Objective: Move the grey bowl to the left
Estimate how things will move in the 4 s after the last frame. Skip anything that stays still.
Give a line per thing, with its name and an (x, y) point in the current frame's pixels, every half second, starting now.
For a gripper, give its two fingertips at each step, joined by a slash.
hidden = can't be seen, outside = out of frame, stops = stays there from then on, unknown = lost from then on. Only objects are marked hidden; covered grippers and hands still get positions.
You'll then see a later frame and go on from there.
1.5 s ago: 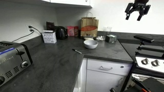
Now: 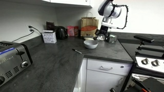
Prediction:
grey bowl: (91, 44) (91, 44) (90, 44) (84, 42) (78, 43) (74, 51) (71, 61) (70, 61) (69, 62)
gripper: (104, 41)/(97, 39) (101, 44)/(95, 43) (97, 45)/(96, 45) (93, 42)/(93, 42) (85, 42)/(85, 42) (83, 50)/(82, 50) (78, 55)/(78, 55) (77, 55)/(76, 55) (79, 49)/(75, 51)

